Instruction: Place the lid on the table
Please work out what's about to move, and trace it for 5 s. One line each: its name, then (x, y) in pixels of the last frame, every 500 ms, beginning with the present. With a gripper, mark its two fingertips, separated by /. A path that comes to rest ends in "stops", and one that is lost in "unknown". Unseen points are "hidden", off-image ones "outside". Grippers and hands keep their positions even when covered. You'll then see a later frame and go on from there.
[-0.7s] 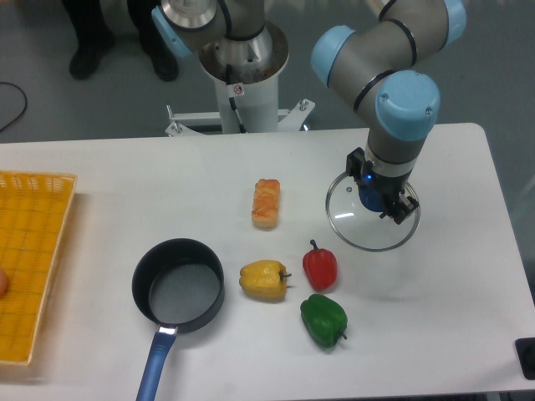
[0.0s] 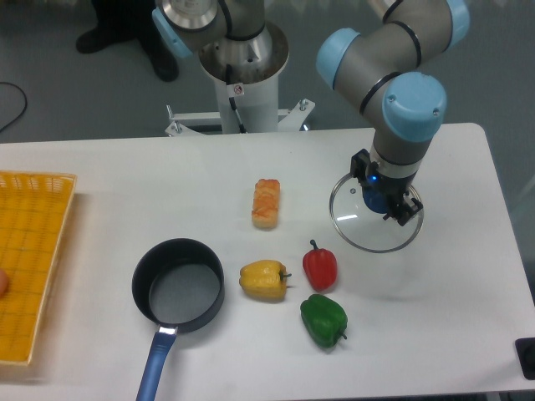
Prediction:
glass lid with blue knob: (376, 212) (392, 215) (406, 218) (412, 226) (415, 238) (417, 247) (418, 251) (419, 255) stops
gripper: (387, 216)/(368, 197) (405, 217)/(386, 197) (417, 223)/(400, 203) (423, 231)/(406, 210) (424, 244)/(408, 224) (427, 254)/(411, 234) (428, 257)/(412, 237) (428, 260)/(413, 240) (429, 262)/(413, 242) (431, 264)/(411, 239) (435, 264)/(411, 234)

